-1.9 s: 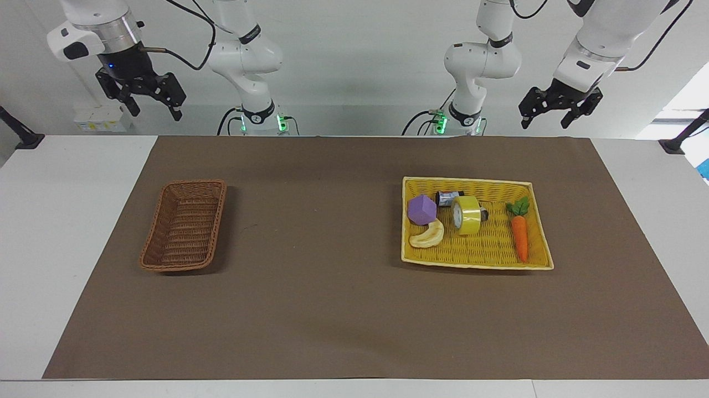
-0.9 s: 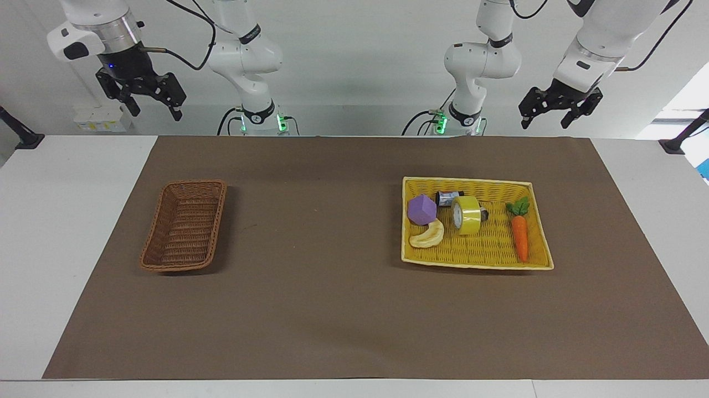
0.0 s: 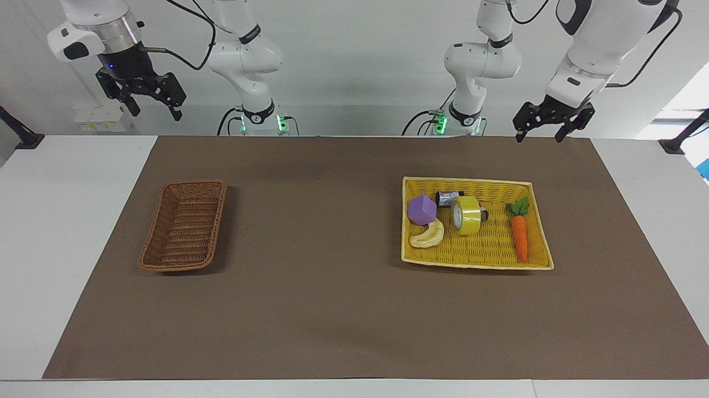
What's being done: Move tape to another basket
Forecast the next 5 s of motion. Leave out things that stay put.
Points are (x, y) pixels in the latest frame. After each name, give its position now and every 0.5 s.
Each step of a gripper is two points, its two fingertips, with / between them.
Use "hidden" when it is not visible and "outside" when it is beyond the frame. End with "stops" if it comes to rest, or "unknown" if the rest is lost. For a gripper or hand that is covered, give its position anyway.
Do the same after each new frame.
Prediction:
yellow tape roll: (466, 214) (466, 214) (466, 214) (465, 214) (464, 198) (423, 177) (377, 153) (328, 129) (300, 117) (294, 113) (292, 112)
robot's left gripper: (521, 139)/(557, 139) (484, 177)/(518, 179) (452, 213)/(482, 213) (458, 214)/(473, 214) (470, 202)/(475, 202) (444, 188)/(444, 188) (386, 160)/(386, 160) (328, 137)/(328, 137) (306, 125)/(306, 125) (300, 121)/(300, 121) (298, 119)/(298, 119)
robot's right gripper: (138, 113)/(177, 118) (138, 113)/(177, 118) (138, 113)/(178, 117) (139, 113)/(178, 117) (139, 113)/(179, 117) (187, 115)/(220, 108) (228, 131)/(255, 117) (258, 144)/(281, 127) (251, 134)/(273, 115) (252, 133)/(273, 114) (261, 128)/(282, 110)

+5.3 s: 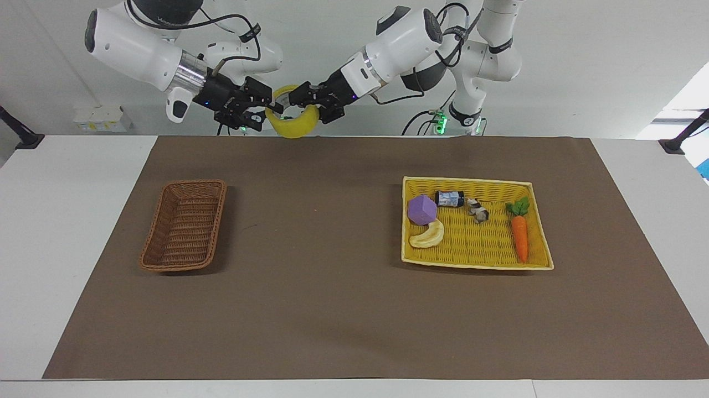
yellow tape roll: (292, 112) (291, 111) (283, 112) (265, 115) (231, 137) (194, 186) (182, 221) (186, 224) stops
robot's left gripper: (298, 119)/(298, 119) (293, 114)/(296, 116) (284, 93)/(307, 107) (304, 108)/(327, 119) (378, 157)/(406, 159) (463, 184)/(495, 184) (514, 178)/(552, 180) (542, 142)/(582, 145) (547, 149)/(586, 152) stops
robot's right gripper: (262, 127)/(282, 111) (274, 122)/(283, 116) (268, 122)/(274, 118) (249, 125)/(256, 121) (185, 152)/(193, 150) (163, 217)/(172, 216) (163, 225)/(171, 224) (152, 226)/(177, 223) (141, 204)/(177, 202) (156, 159)/(192, 165) (133, 118)/(170, 125)

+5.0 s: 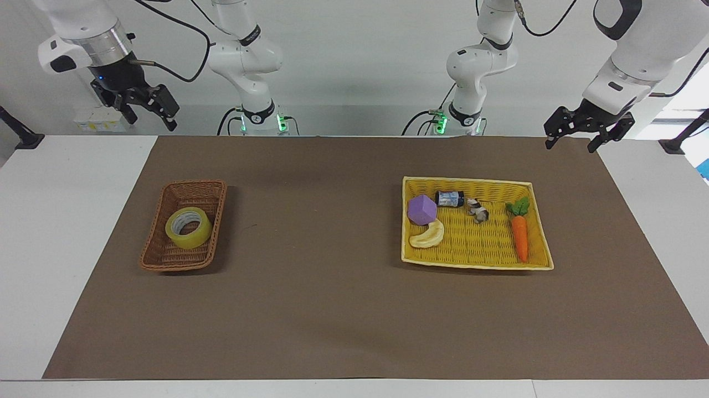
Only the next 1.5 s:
robot's right gripper: (134, 120)/(171, 126) (129, 112)/(165, 118) (116, 112)/(151, 117) (126, 114)/(164, 118)

